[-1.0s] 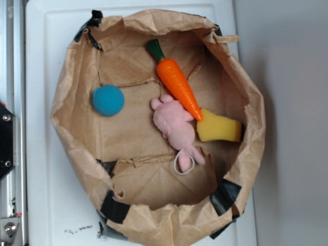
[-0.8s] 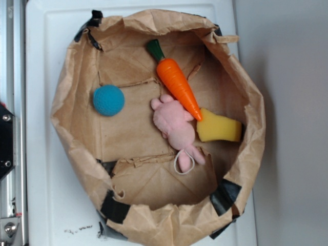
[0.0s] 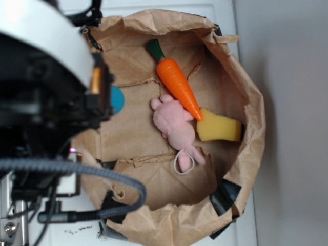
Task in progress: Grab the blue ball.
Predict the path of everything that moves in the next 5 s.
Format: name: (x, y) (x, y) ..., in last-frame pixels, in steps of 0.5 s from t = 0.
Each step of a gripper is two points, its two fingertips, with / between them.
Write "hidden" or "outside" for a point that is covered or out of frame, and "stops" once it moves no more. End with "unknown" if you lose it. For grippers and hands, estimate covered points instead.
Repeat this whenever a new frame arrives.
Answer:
robot's right gripper: (79, 106)/(73, 190) (81, 106)/(74, 190) (146, 101)/(138, 161) (117, 88)/(105, 140) (166, 99)/(159, 144) (170, 105)/(166, 150) (149, 94)/(140, 145) (144, 79)/(133, 128) (132, 82)/(120, 129) (130, 93)/(118, 136) (123, 98)/(118, 130)

